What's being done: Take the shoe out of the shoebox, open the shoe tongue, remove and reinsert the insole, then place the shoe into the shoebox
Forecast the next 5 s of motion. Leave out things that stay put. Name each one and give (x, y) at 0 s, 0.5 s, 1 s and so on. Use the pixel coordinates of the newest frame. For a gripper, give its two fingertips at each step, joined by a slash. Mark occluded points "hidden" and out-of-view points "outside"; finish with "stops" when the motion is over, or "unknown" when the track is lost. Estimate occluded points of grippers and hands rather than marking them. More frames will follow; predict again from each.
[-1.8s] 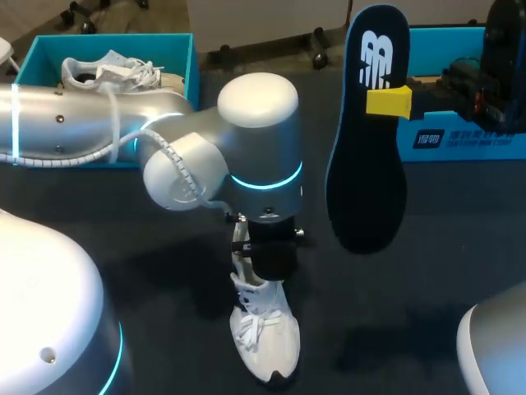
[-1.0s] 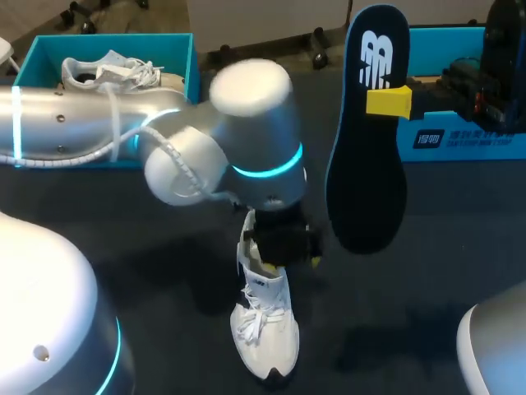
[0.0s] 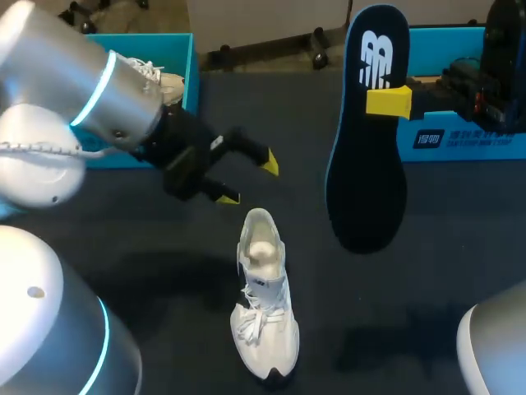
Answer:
black and blue insole: (369, 134) (369, 134) (365, 131) (355, 124) (348, 119) (340, 125) (328, 133) (305, 137) (297, 136) (291, 140) (285, 144)
robot's left gripper: (274, 172)/(239, 198) (254, 158)/(232, 188) (232, 140)/(227, 173) (218, 128)/(223, 165) (218, 127)/(222, 164) (218, 127)/(222, 163) (218, 127)/(222, 164) (218, 126)/(222, 163) (218, 127)/(223, 164) (231, 125)/(236, 161) (248, 130)/(252, 165)
robot's right gripper: (366, 102)/(365, 101) (366, 102)/(365, 101) (368, 102)/(367, 101) (354, 83)/(353, 83) (343, 79)/(342, 79) (333, 86)/(333, 87) (323, 91)/(323, 91) (292, 97)/(292, 98) (288, 96)/(288, 97) (280, 103)/(280, 104) (280, 103)/(280, 104)

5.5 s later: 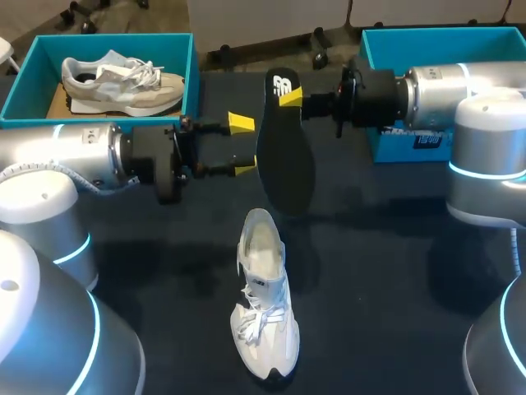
black and blue insole: (285, 144) (285, 144) (285, 144) (285, 144) (287, 142) (290, 135) (280, 141) (254, 150) (230, 158) (215, 154) (211, 140)
robot's left gripper: (253, 127)/(256, 160) (267, 125)/(266, 154) (267, 120)/(266, 142) (275, 123)/(275, 137) (280, 124)/(279, 134) (284, 127)/(284, 129) (275, 130)/(275, 133) (246, 139)/(246, 141) (223, 151)/(223, 153) (214, 140)/(214, 143) (213, 138)/(213, 142)
robot's right gripper: (280, 104)/(280, 105) (279, 103)/(279, 104) (279, 103)/(279, 104) (279, 103)/(279, 104) (279, 103)/(279, 104) (280, 103)/(280, 104) (286, 90)/(288, 110) (305, 97)/(307, 127) (315, 108)/(319, 136) stops

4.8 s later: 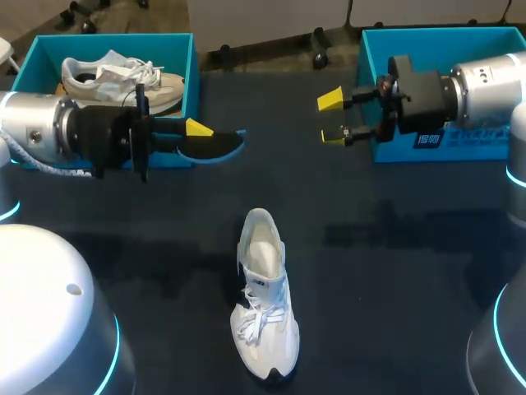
black and blue insole: (210, 146) (213, 132) (215, 118) (225, 114) (239, 117) (246, 130) (248, 132) (248, 137) stops
robot's left gripper: (211, 136)/(211, 140) (211, 135)/(211, 138) (207, 121)/(206, 123) (222, 120)/(222, 121) (234, 113)/(234, 113) (240, 120)/(240, 118) (243, 120)/(243, 118) stops
robot's right gripper: (318, 108)/(322, 135) (318, 107)/(322, 135) (318, 107)/(322, 135) (318, 107)/(322, 135) (318, 107)/(322, 135) (314, 103)/(325, 131) (297, 80)/(325, 112) (274, 62)/(317, 93) (246, 60)/(302, 76) (232, 87)/(290, 84) (227, 89)/(285, 84)

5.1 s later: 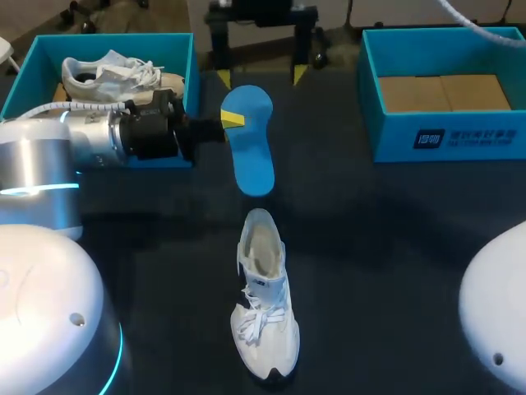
black and blue insole: (249, 138) (249, 138) (249, 138) (249, 138) (246, 136) (240, 124) (234, 113) (232, 111) (228, 114) (220, 123) (216, 126)
robot's left gripper: (244, 124)/(243, 121) (244, 124)/(243, 121) (244, 124)/(243, 121) (244, 124)/(244, 121) (244, 122)/(244, 120) (233, 116)/(233, 115) (229, 112)/(229, 113) (226, 120)/(226, 122) (230, 123)/(230, 125) (229, 123)/(229, 126) (224, 125)/(224, 128)
robot's right gripper: (234, 87)/(290, 83) (266, 91)/(319, 96) (274, 93)/(315, 113) (278, 98)/(304, 128) (289, 108)/(303, 141) (294, 111)/(300, 144) stops

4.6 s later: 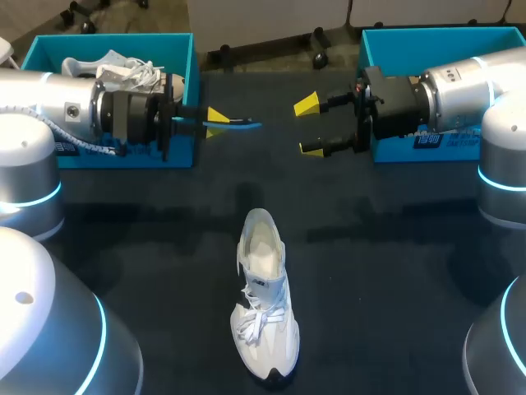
black and blue insole: (219, 124) (215, 127) (225, 135) (234, 142) (241, 140) (240, 139) (241, 132) (243, 128) (251, 126) (256, 126) (258, 126)
robot's left gripper: (228, 124)/(228, 126) (224, 126)/(224, 129) (225, 132)/(225, 135) (230, 133)/(230, 136) (235, 131)/(235, 134) (234, 131)/(234, 133) (236, 123)/(236, 125) (237, 118)/(237, 120) (248, 117)/(248, 118) (252, 118)/(252, 120) (255, 118)/(255, 120)
robot's right gripper: (295, 114)/(300, 147) (295, 114)/(300, 147) (295, 114)/(300, 147) (292, 116)/(298, 148) (278, 123)/(284, 155) (278, 123)/(284, 155) (278, 123)/(285, 154) (264, 123)/(273, 152) (256, 131)/(262, 146) (256, 132)/(261, 142) (258, 134)/(261, 141)

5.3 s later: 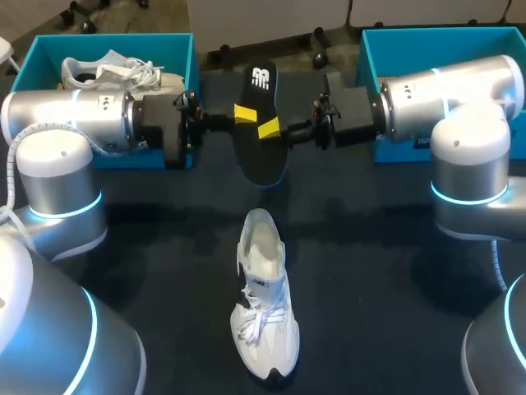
black and blue insole: (260, 126) (266, 129) (272, 131) (279, 134) (278, 148) (277, 161) (274, 169) (268, 172) (262, 173) (258, 166) (258, 165)
robot's left gripper: (256, 118)/(256, 120) (252, 114)/(252, 126) (224, 115)/(212, 154) (223, 112)/(204, 152) (225, 130)/(202, 173) (224, 131)/(201, 174) (213, 170)/(197, 208) (214, 173)/(200, 211) (215, 204)/(203, 239) (221, 207)/(210, 242) (225, 217)/(215, 253)
robot's right gripper: (259, 135)/(261, 141) (263, 137)/(263, 138) (278, 149)/(278, 150) (279, 151)/(279, 152) (287, 175)/(287, 176) (280, 184)/(280, 184) (273, 195)/(274, 195) (271, 197)/(272, 197) (263, 199)/(263, 199) (259, 192)/(259, 192) (258, 191)/(258, 191)

